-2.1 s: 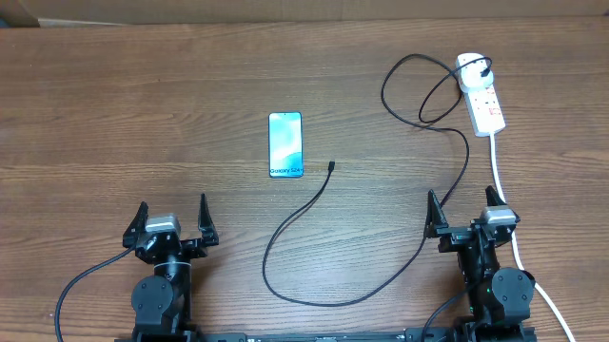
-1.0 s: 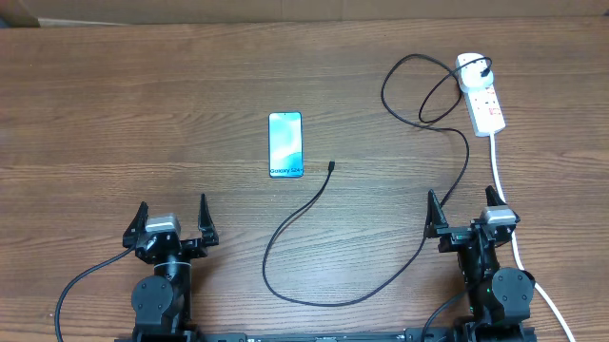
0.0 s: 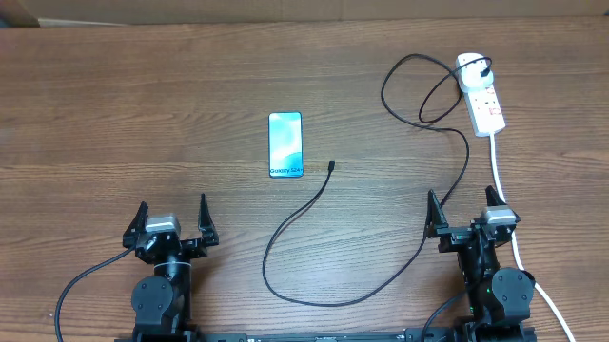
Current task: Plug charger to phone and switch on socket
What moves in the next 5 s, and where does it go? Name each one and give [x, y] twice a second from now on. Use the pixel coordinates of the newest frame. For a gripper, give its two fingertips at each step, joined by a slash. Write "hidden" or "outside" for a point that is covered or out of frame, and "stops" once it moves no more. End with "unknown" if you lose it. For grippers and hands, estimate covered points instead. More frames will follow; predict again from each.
robot's left gripper: [147, 204]/[200, 198] [156, 203]/[207, 198] [233, 209]/[246, 211] [202, 190]/[215, 197] [164, 180]/[209, 154] [216, 157]/[273, 139] [241, 128]/[293, 114] [254, 135]/[300, 124] [267, 139]/[310, 135] [264, 142]/[305, 136] [271, 142]/[312, 140]

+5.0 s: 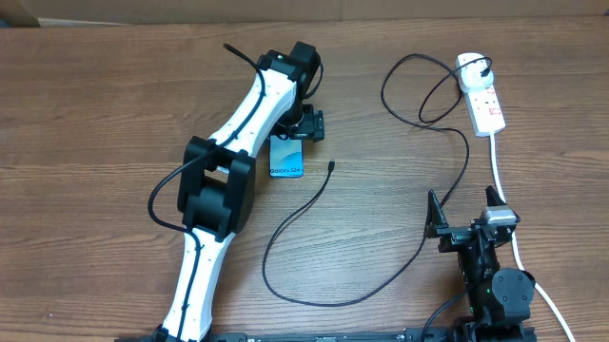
robot's left gripper: [271, 142]/[312, 140] [271, 141]/[311, 138] [269, 144]/[309, 141] [268, 144]/[308, 140] [265, 143]/[305, 138] [264, 144]/[304, 138] [267, 143]/[301, 138] stops

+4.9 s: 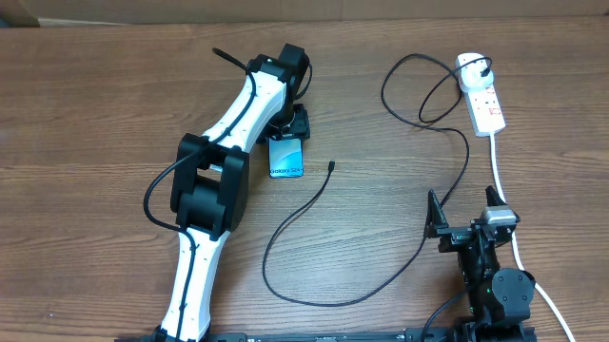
blue-screen smartphone: [285, 144] [291, 153] [307, 131] [305, 104] [299, 95] [296, 96] [300, 98] [307, 101] [316, 111] [327, 126] [333, 132]
robot's left gripper: [270, 143]/[298, 139] [277, 151]/[305, 143] [300, 136]/[317, 112] [306, 109]/[309, 77] [294, 106]/[295, 73] [295, 106]/[295, 73] [296, 107]/[297, 74] [306, 111]/[308, 78] [306, 118]/[312, 86] [318, 134]/[332, 107] [324, 136]/[340, 109]
robot's right gripper: [433, 193]/[485, 188] [433, 193]/[485, 188] [433, 193]/[485, 188] [433, 193]/[485, 188] [433, 193]/[485, 188] [434, 192]/[486, 188] [407, 224]/[444, 186] [395, 180]/[427, 157] [332, 182]/[352, 170] [322, 161]/[359, 165] [329, 145]/[361, 156]

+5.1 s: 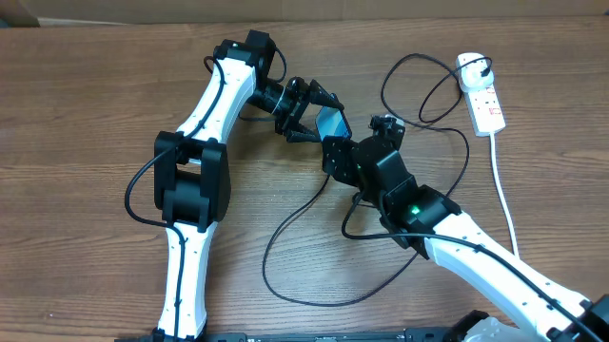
blue-screen smartphone: [334, 133] [339, 135] [342, 138] [340, 138] [340, 138] [341, 139] [343, 140] [342, 141] [343, 141] [344, 141] [345, 134]
robot's left gripper: [325, 136]/[341, 109] [330, 139]/[346, 112] [333, 141]/[350, 114] [331, 142]/[349, 115] [331, 142]/[349, 116] [332, 143]/[350, 117] [335, 145]/[354, 119] [335, 145]/[354, 119] [335, 145]/[354, 119] [326, 146]/[354, 115] [275, 115]/[309, 88]
robot's right gripper: [329, 142]/[359, 153] [334, 142]/[360, 152] [338, 140]/[360, 149] [345, 136]/[363, 145] [342, 138]/[357, 144] [343, 138]/[355, 144] [345, 139]/[354, 143] [347, 143]/[353, 146] [348, 143]/[351, 144] [349, 145]/[350, 145] [353, 142]/[353, 142]

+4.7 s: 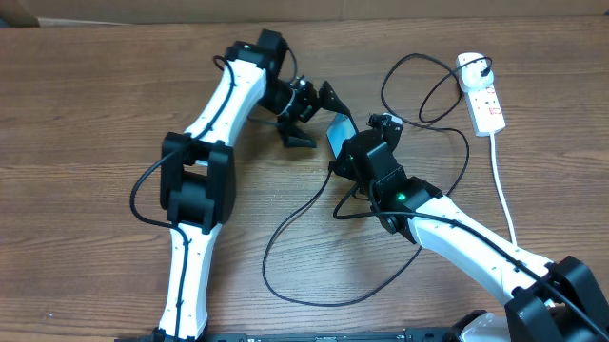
blue-screen smartphone: [344, 141] [345, 129] [323, 136] [314, 139] [311, 141] [313, 143] [312, 143] [311, 142] [308, 141] [305, 139] [294, 139]
robot's left gripper: [317, 142]/[345, 113] [233, 102]/[280, 81] [155, 156]/[215, 130] [215, 159]/[254, 131] [275, 155]/[297, 117] [304, 150]/[314, 120] [306, 147]/[313, 125] [306, 144]/[309, 128] [306, 140]/[308, 133] [306, 136]/[306, 136] [286, 137]/[286, 137]
robot's right gripper: [350, 146]/[350, 146] [349, 137]/[349, 137] [331, 142]/[331, 142] [318, 146]/[318, 146] [322, 145]/[322, 145] [321, 147]/[321, 147] [320, 147]/[320, 147] [318, 146]/[318, 146] [318, 144]/[318, 145] [306, 144]/[309, 163] [303, 148]/[323, 180]

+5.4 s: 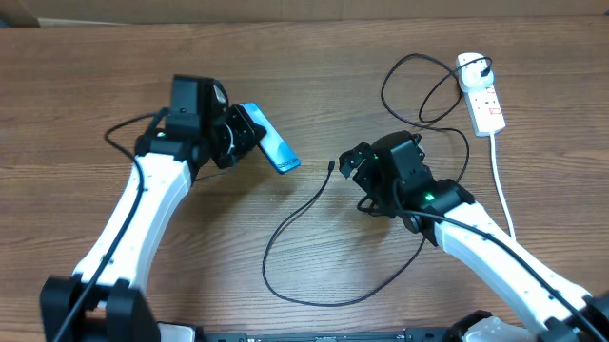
blue-screen smartphone: [268, 138] [241, 157] [225, 169] [225, 169] [225, 169] [226, 159] [228, 133] [226, 119] [217, 121] [208, 123] [203, 124]
black charging cable plug: [331, 166] hidden hidden hidden hidden hidden hidden [317, 192] [316, 182] [315, 173] [314, 167]
robot's left gripper: [261, 133]/[261, 133] [221, 165]/[221, 165] [218, 165]/[218, 165] [218, 165]/[218, 165] [218, 165]/[218, 165] [218, 164]/[218, 164] [248, 130]/[249, 130] [210, 112]/[210, 112] [217, 115]/[217, 115] [205, 112]/[205, 112] [196, 121]/[196, 121]
robot's right gripper: [345, 159]/[376, 188] [334, 176]/[356, 186] [327, 167]/[346, 175] [328, 172]/[339, 176] [327, 170]/[332, 172] [326, 174]/[326, 174] [320, 175]/[320, 175] [316, 209]/[316, 209] [304, 181]/[304, 181] [295, 151]/[295, 151] [328, 163]/[328, 163]

